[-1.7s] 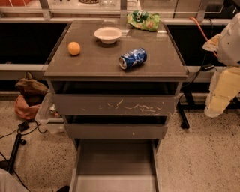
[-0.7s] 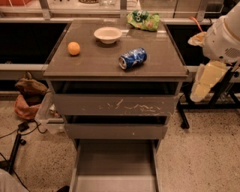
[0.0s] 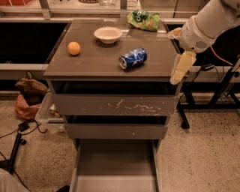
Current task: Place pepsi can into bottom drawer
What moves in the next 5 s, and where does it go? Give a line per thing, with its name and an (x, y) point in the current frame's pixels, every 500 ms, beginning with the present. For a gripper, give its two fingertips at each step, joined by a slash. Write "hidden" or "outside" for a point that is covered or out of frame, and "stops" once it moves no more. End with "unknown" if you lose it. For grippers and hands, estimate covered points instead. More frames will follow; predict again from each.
blue pepsi can: (133, 59) (133, 59) (133, 59) (133, 59) (133, 59) (133, 59) (132, 59) (134, 57) (144, 49) (151, 44) (154, 44)
robot gripper with yellow fingers: (168, 35)/(173, 83) (156, 36)/(163, 79) (147, 37)/(155, 76) (142, 38)/(150, 74) (139, 40)/(147, 74) (136, 42)/(143, 74) (135, 47)/(139, 70) (137, 48)/(140, 65) (147, 39)/(150, 58) (155, 33)/(158, 54) (158, 32)/(160, 55)

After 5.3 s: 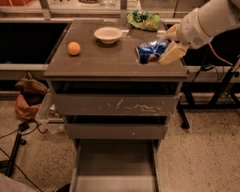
blue pepsi can: (154, 51) (147, 80) (138, 110) (130, 117) (111, 138) (102, 149) (92, 161) (94, 162) (99, 160) (107, 160) (112, 161)
robot gripper with yellow fingers: (159, 40)/(160, 63) (153, 69)/(153, 92) (143, 100)/(143, 122) (136, 107)/(136, 129) (117, 129)/(116, 149) (108, 141)/(105, 160) (98, 153)/(95, 171) (99, 154)/(96, 172) (104, 155)/(100, 170) (113, 156)/(108, 169) (118, 158)/(113, 170)

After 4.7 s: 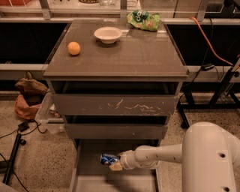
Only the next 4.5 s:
blue pepsi can: (110, 160) (113, 162) (115, 165) (116, 168) (117, 169) (117, 169) (116, 172) (116, 175) stops
robot gripper with yellow fingers: (116, 156)/(111, 168) (119, 158)/(114, 170) (120, 161)/(115, 172) (121, 164)/(116, 175) (121, 165)/(117, 176) (121, 165)/(117, 176) (121, 165)/(115, 179) (124, 165)/(116, 181) (132, 164)/(125, 178) (140, 163)/(133, 174)

